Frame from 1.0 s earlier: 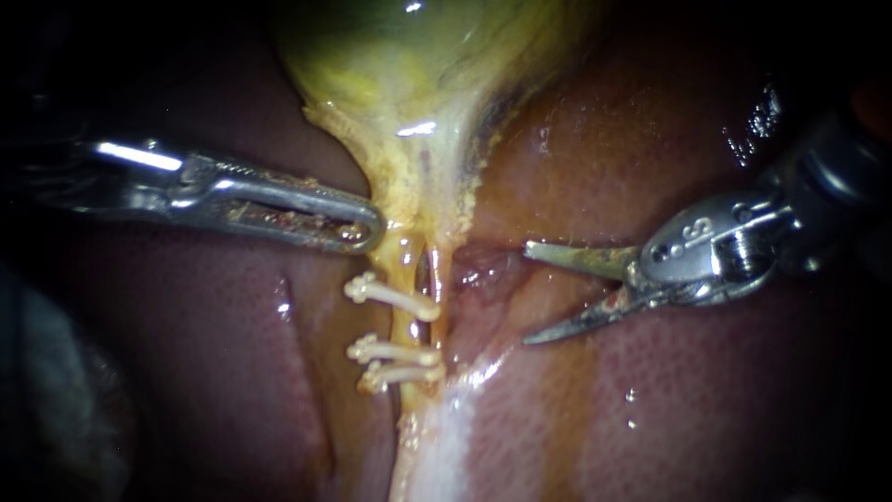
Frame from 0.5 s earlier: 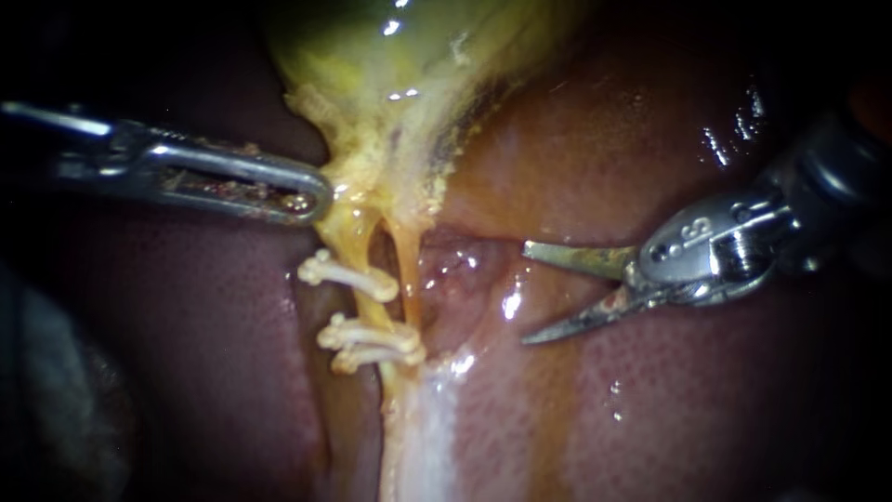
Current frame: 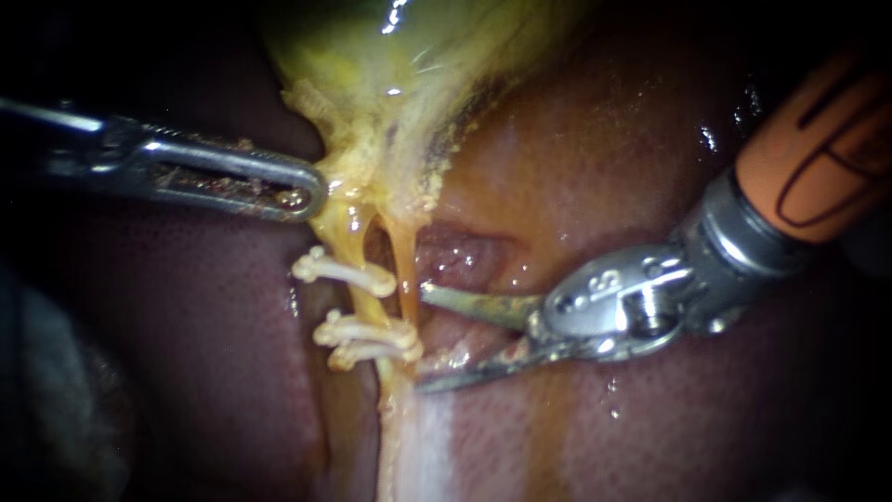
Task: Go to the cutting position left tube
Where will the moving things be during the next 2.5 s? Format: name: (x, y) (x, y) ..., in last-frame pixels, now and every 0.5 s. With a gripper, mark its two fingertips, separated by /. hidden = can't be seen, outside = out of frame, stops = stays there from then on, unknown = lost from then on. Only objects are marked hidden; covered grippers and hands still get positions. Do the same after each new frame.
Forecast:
yellow duct with white clips: (369, 304) (369, 304) (365, 306) (358, 307) (346, 304) (337, 303)
right gripper: (421, 291)/(415, 389) (385, 289)/(377, 381) (357, 293)/(347, 377) (318, 289)/(303, 363) (281, 276)/(258, 344) (261, 272)/(236, 338)

